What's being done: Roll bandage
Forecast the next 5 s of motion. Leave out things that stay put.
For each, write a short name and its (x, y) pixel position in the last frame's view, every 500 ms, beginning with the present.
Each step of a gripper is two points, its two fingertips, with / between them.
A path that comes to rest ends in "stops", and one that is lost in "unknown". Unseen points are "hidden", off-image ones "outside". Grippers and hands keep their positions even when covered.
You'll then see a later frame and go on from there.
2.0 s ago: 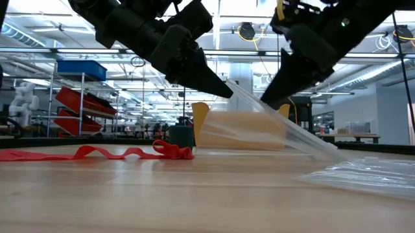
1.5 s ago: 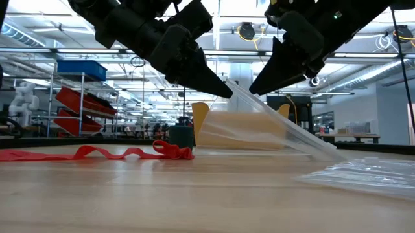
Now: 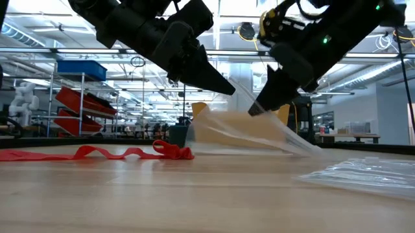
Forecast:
clear zip bag: (244, 125) (235, 115) (219, 104) (213, 99) (214, 102) (220, 111) (224, 115) (222, 115) (212, 116) (209, 118) (198, 120)
robot's left gripper: (233, 91)/(233, 91) (234, 85)/(234, 85) (208, 46)/(207, 43) (221, 25)/(221, 18) (237, 35)/(238, 27) (226, 83)/(229, 81) (222, 85)/(223, 86) (220, 85)/(220, 85) (208, 97)/(208, 97) (213, 94)/(213, 94) (213, 90)/(213, 90)
robot's right gripper: (252, 113)/(256, 113) (261, 117)/(261, 117) (263, 104)/(263, 104) (253, 99)/(253, 99) (244, 89)/(244, 89) (237, 88)/(237, 88) (230, 82)/(230, 82) (231, 83)/(231, 83) (224, 57)/(225, 55) (220, 97)/(218, 88) (220, 110)/(220, 110)

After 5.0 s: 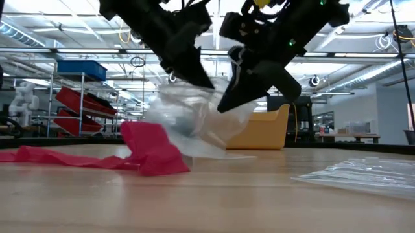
clear zip bag: (198, 120) (167, 123) (160, 115) (142, 117) (123, 122) (109, 123) (115, 122) (128, 122) (141, 123) (137, 123) (121, 122)
dark green bandage roll: (181, 137) (181, 137) (181, 137) (180, 138) (175, 138) (167, 138) (166, 138) (168, 138) (171, 138) stops
robot's left gripper: (213, 90)/(213, 90) (191, 99)/(191, 99) (169, 106)/(169, 106) (145, 98)/(145, 98) (136, 109)/(136, 109) (119, 86)/(119, 86) (120, 118)/(120, 118) (136, 118)/(136, 118) (161, 101)/(161, 101) (152, 104)/(152, 104) (127, 105)/(127, 105)
robot's right gripper: (220, 110)/(220, 110) (205, 141)/(205, 141) (200, 98)/(199, 97) (200, 91)/(202, 83) (184, 88)/(187, 82) (182, 80)/(187, 75) (172, 76)/(174, 76) (153, 104)/(152, 96) (165, 122)/(164, 116) (175, 137)/(175, 137) (157, 109)/(158, 105)

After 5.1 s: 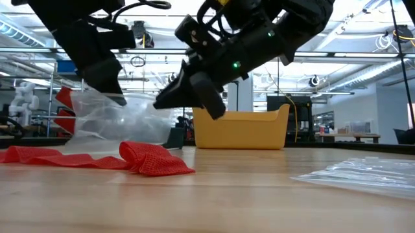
clear zip bag: (119, 122) (107, 118) (101, 122) (93, 125) (92, 126) (94, 122) (94, 119) (92, 118) (92, 117) (93, 117) (96, 117)
dark green bandage roll: (172, 138) (173, 138) (174, 138) (175, 138) (175, 138) (175, 138) (181, 137) (189, 138) (198, 139) (216, 140) (218, 140)
robot's left gripper: (124, 104)/(124, 104) (119, 97)/(119, 97) (116, 110)/(116, 110) (109, 115)/(109, 115) (106, 118)/(106, 118) (109, 113)/(109, 113) (109, 107)/(109, 107) (106, 107)/(106, 107) (104, 106)/(104, 106) (109, 105)/(109, 105) (104, 105)/(104, 105)
robot's right gripper: (155, 104)/(157, 99) (165, 109)/(169, 101) (167, 129)/(167, 122) (172, 132)/(171, 124) (174, 130)/(174, 125) (169, 134)/(169, 128) (178, 134)/(177, 129) (183, 120)/(181, 115) (192, 129)/(190, 125) (224, 120)/(217, 119) (252, 127)/(246, 120)

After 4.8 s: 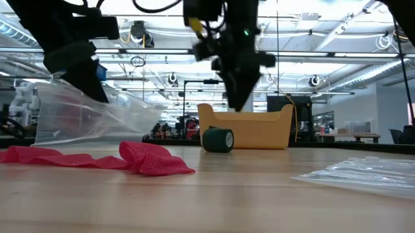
clear zip bag: (93, 116) (102, 117) (110, 117) (115, 117) (121, 117) (137, 115) (162, 117) (164, 111) (165, 105) (163, 101) (158, 98)
dark green bandage roll: (218, 140) (218, 140) (217, 140) (214, 139) (211, 124) (210, 60) (209, 38) (202, 55) (195, 73) (190, 79) (186, 79)
robot's left gripper: (106, 104)/(106, 104) (103, 107)/(103, 107) (117, 101)/(117, 101) (121, 103)/(121, 103) (126, 101)/(126, 101) (144, 93)/(144, 93) (170, 94)/(170, 94) (187, 83)/(187, 83) (188, 67)/(188, 67) stops
robot's right gripper: (238, 110)/(232, 108) (244, 127)/(242, 119) (238, 135)/(238, 125) (222, 138)/(222, 127) (213, 135)/(214, 133) (212, 50)/(212, 50) (213, 33)/(214, 33) (203, 60)/(203, 59) (204, 67)/(204, 67) (211, 67)/(211, 67) (202, 70)/(202, 70)

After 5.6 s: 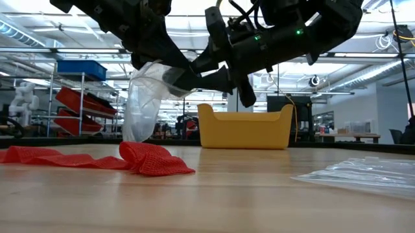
clear zip bag: (152, 95) (151, 90) (149, 91) (146, 94) (140, 76) (160, 72) (156, 90) (156, 102) (158, 109) (169, 103) (180, 97)
dark green bandage roll: (181, 79) (181, 75) (180, 72) (178, 70) (178, 55) (190, 43) (179, 66) (185, 81) (185, 93) (193, 87) (202, 81)
robot's left gripper: (188, 66)/(188, 66) (193, 58)/(193, 58) (192, 54)/(192, 54) (188, 57)/(188, 57) (183, 36)/(183, 36) (175, 34)/(175, 34) (166, 31)/(166, 31) (179, 54)/(179, 54) (178, 68)/(178, 68) (188, 74)/(188, 74) (195, 61)/(196, 58)
robot's right gripper: (182, 71)/(189, 82) (182, 79)/(188, 85) (192, 61)/(199, 69) (181, 59)/(185, 72) (185, 50)/(187, 66) (214, 21)/(216, 36) (230, 20)/(228, 30) (212, 33)/(211, 40) (192, 66)/(194, 70) (203, 78)/(203, 78) (218, 57)/(218, 57)

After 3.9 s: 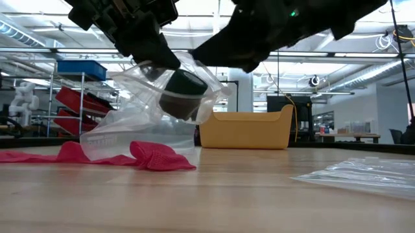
clear zip bag: (156, 110) (167, 104) (178, 98) (189, 93) (181, 74) (183, 65) (209, 92) (222, 107) (218, 103) (213, 100) (213, 98)
dark green bandage roll: (183, 95) (191, 88) (200, 82) (209, 76) (205, 64) (206, 59) (217, 78) (220, 88) (212, 84) (204, 80) (204, 79)
robot's left gripper: (179, 67)/(179, 67) (191, 65)/(191, 65) (192, 67)/(192, 65) (200, 51)/(200, 49) (205, 29)/(205, 25) (193, 9)/(193, 3) (205, 45)/(203, 30) (184, 23)/(179, 15) (195, 23)/(187, 16) (200, 52)/(192, 49) (195, 52)/(194, 52)
robot's right gripper: (194, 54)/(195, 60) (197, 81)/(197, 81) (221, 64)/(221, 64) (220, 61)/(220, 61) (225, 61)/(225, 61) (227, 53)/(227, 53) (221, 57)/(221, 57) (208, 53)/(208, 53) (203, 45)/(203, 45) (190, 42)/(190, 42) (193, 36)/(193, 36)

